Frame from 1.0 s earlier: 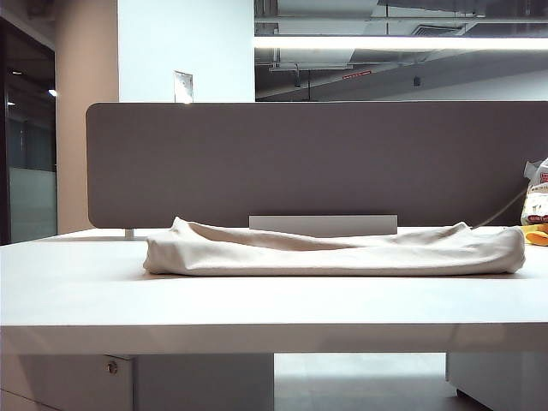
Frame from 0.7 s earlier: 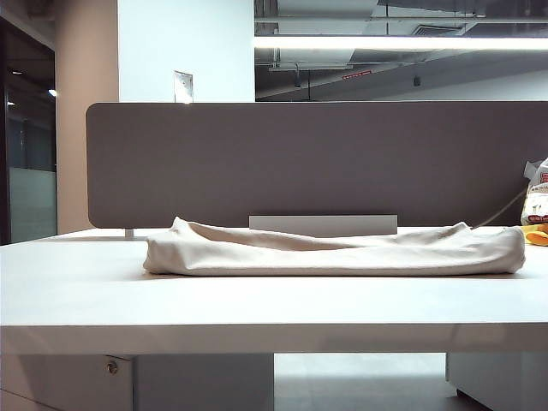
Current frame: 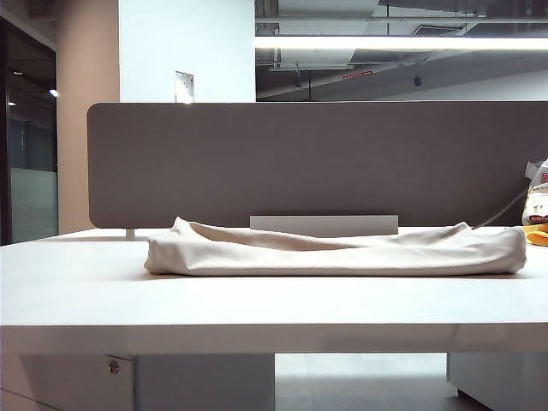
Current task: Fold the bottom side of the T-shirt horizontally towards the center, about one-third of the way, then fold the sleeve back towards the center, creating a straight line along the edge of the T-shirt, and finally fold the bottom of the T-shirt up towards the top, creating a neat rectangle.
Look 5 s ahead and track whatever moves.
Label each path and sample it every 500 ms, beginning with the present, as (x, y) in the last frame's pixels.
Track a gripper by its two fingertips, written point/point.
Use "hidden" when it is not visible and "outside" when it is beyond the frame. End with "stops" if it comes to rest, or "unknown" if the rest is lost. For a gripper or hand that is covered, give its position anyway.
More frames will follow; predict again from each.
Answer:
robot's right gripper: outside outside outside outside outside outside outside outside outside/(505, 50) outside outside

